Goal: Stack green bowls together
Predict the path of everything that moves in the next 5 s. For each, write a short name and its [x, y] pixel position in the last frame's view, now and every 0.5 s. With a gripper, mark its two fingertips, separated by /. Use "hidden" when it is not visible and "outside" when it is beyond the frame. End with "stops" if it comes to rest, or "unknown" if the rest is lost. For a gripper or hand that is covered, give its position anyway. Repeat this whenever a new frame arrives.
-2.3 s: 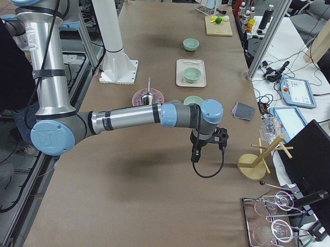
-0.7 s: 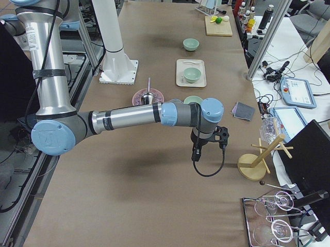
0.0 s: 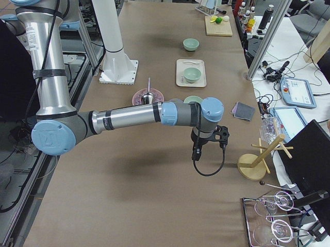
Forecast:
green bowl: [191, 45] [191, 45] [191, 45] [191, 45] [191, 45] [191, 45] [191, 45] [193, 42] [195, 38] [198, 37] [200, 36]
robot's left gripper: outside/[186, 1] outside/[187, 1] outside/[188, 1] outside/[192, 2] [197, 15]/[197, 19] [193, 33]/[192, 38] [191, 38]/[190, 42] [190, 42]/[190, 42] [193, 36]/[193, 36] [196, 33]/[197, 34] [197, 33]/[197, 33]
robot's right gripper: [196, 141]/[194, 158] [196, 140]/[194, 157] [196, 140]/[195, 157] [198, 137]/[197, 154] [200, 128]/[200, 144] [201, 125]/[201, 141] [201, 123]/[201, 138] [202, 119]/[202, 134] [203, 112]/[205, 127] [202, 104]/[204, 116] [199, 107]/[200, 118]

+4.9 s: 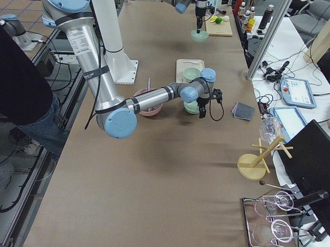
green bowl: [200, 35] [200, 36] [200, 38] [199, 45] [198, 52] [197, 60] [196, 66] [195, 68] [194, 69] [193, 70] [193, 71]
green bowl: [193, 104] [193, 104] [195, 104] [200, 101] [206, 98] [209, 97] [209, 96] [210, 96] [210, 96] [210, 96] [210, 93]
robot's left gripper: [197, 33]/[197, 33] [197, 33]/[197, 33] [198, 34]/[198, 34] [196, 39]/[196, 39] [194, 48]/[194, 48] [192, 57]/[192, 57] [192, 62]/[192, 62] [193, 64]/[193, 64] [192, 64]/[192, 64] stops
robot's right gripper: [199, 107]/[201, 118] [194, 109]/[196, 119] [196, 112]/[197, 114] [200, 110]/[200, 110] [207, 107]/[207, 108] stops

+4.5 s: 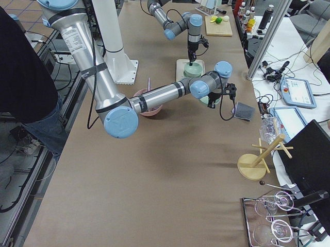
green bowl: [210, 96] [210, 92] [211, 89] [209, 81] [203, 71] [193, 67] [193, 68] [193, 69] stops
robot's left gripper: [190, 65]/[190, 66] [192, 65]/[192, 67] [192, 61]/[194, 66] [195, 47]/[196, 52] [197, 32]/[197, 37] stops
robot's right gripper: [209, 106]/[209, 107] [209, 106]/[209, 107] [209, 103]/[209, 104] [210, 89]/[210, 89] [203, 78]/[203, 78] [193, 73]/[193, 74] [194, 74]/[194, 75] [194, 75]/[194, 75] [194, 75]/[194, 76] [194, 75]/[194, 76] [194, 71]/[194, 78]

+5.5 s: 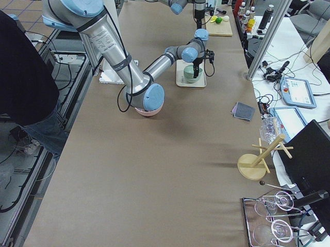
robot's left gripper: [197, 31]/[198, 36] [197, 31]/[198, 36] [197, 31]/[198, 36] [198, 29]/[198, 34] [201, 20]/[201, 26] [201, 6]/[201, 11] outside/[194, 2] outside/[190, 2] outside/[188, 3] outside/[188, 3] outside
robot's right gripper: [194, 69]/[195, 78] [194, 68]/[195, 78] [196, 67]/[197, 76] [200, 67]/[200, 77] [205, 88]/[207, 99] [206, 120]/[208, 133] [195, 147]/[196, 163] [190, 152]/[191, 169] [190, 152]/[190, 169] [191, 149]/[191, 167] [191, 147]/[192, 164]

